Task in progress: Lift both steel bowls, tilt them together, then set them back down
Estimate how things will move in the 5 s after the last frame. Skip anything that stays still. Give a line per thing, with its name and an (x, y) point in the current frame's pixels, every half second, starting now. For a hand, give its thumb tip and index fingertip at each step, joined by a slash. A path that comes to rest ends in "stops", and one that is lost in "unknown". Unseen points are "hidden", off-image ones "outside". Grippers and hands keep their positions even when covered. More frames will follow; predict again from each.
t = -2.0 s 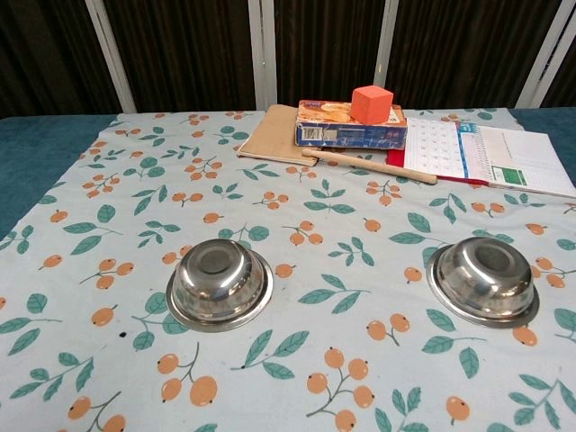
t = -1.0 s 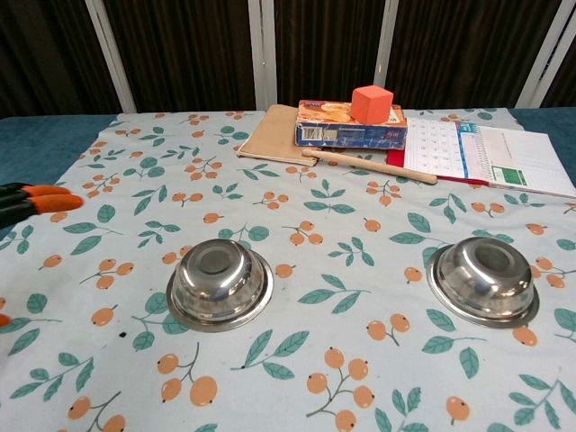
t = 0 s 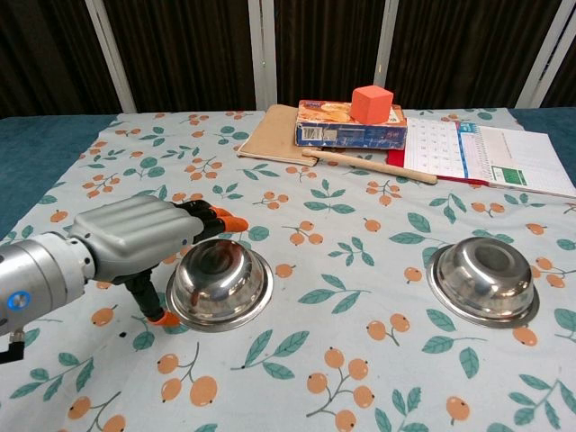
steel bowl: (220, 284) (219, 285) (214, 285) (206, 254) (161, 213) (115, 182) (100, 171) (94, 172) (90, 175) (94, 179) (114, 161)
steel bowl: (483, 282) (483, 282) (483, 282) (483, 282) (483, 282) (483, 282) (483, 282) (481, 290) (482, 284) (486, 284) (500, 256)
left robot hand: (179, 321)/(248, 226) (199, 325)/(265, 235) (197, 322)/(251, 249) (185, 295)/(242, 216) (137, 254)/(199, 170) (93, 225)/(153, 135) (78, 214)/(137, 124) (73, 215)/(131, 126) (68, 218)/(128, 131) (72, 221)/(132, 134) (93, 206)/(151, 112)
right robot hand: outside outside outside outside outside (539, 288)/(481, 206) (507, 302)/(453, 223) (482, 310)/(436, 232) (484, 306)/(439, 229) (487, 306)/(447, 247) (501, 275)/(464, 213)

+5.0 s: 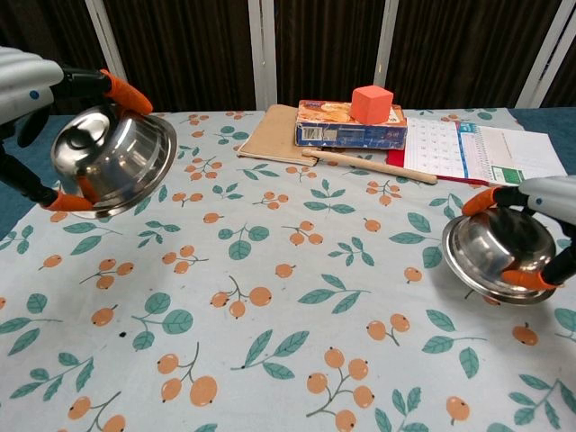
steel bowl: (114, 161) (144, 106) (135, 56) (168, 46) (258, 57) (315, 67) (325, 64) (338, 89) (326, 96) (296, 77) (294, 79)
steel bowl: (500, 256) (511, 166) (524, 57) (503, 45) (442, 73) (385, 91) (363, 112) (373, 105) (400, 88) (433, 74) (450, 73)
left robot hand: (93, 206)/(151, 112) (123, 163)/(172, 37) (123, 123)/(155, 0) (161, 117)/(194, 0) (232, 133)/(290, 0) (275, 153)/(351, 0) (284, 157)/(360, 0) (279, 189)/(364, 0) (259, 195)/(350, 0) (239, 169)/(315, 0) (241, 168)/(322, 2)
right robot hand: (501, 275)/(464, 213) (517, 166)/(491, 110) (569, 11)/(536, 0) (545, 0)/(526, 4) (476, 3)/(464, 18) (423, 8)/(398, 37) (413, 10)/(380, 52) (418, 4)/(387, 45) (440, 3)/(412, 31) (473, 4)/(447, 18) (492, 0)/(467, 14)

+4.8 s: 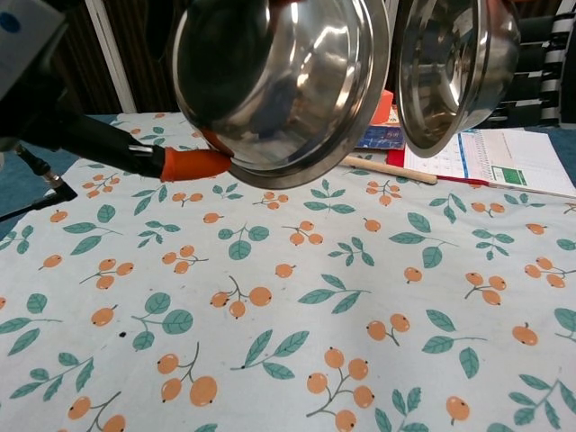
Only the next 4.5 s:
steel bowl: (282, 73) (313, 88) (335, 99) (327, 92) (275, 93) (208, 149) (179, 231) (160, 267) (173, 292) (173, 292)
steel bowl: (457, 66) (439, 84) (429, 93) (445, 91) (475, 124) (499, 201) (515, 283) (508, 303) (503, 323) (496, 336)
left robot hand: (230, 163)/(306, 0) (256, 176)/(345, 5) (277, 192)/(370, 9) (273, 188)/(358, 4) (232, 183)/(299, 12) (179, 213)/(232, 97) (155, 277)/(206, 195) (145, 304)/(190, 236) (167, 318)/(209, 212) (152, 274)/(187, 168)
right robot hand: (498, 0)/(472, 11) (483, 0)/(460, 19) (474, 0)/(455, 23) (498, 1)/(471, 20) (521, 61)/(498, 59) (518, 190)/(479, 150) (525, 299)/(478, 244) (512, 328)/(466, 269) (512, 344)/(452, 249) (506, 333)/(454, 237)

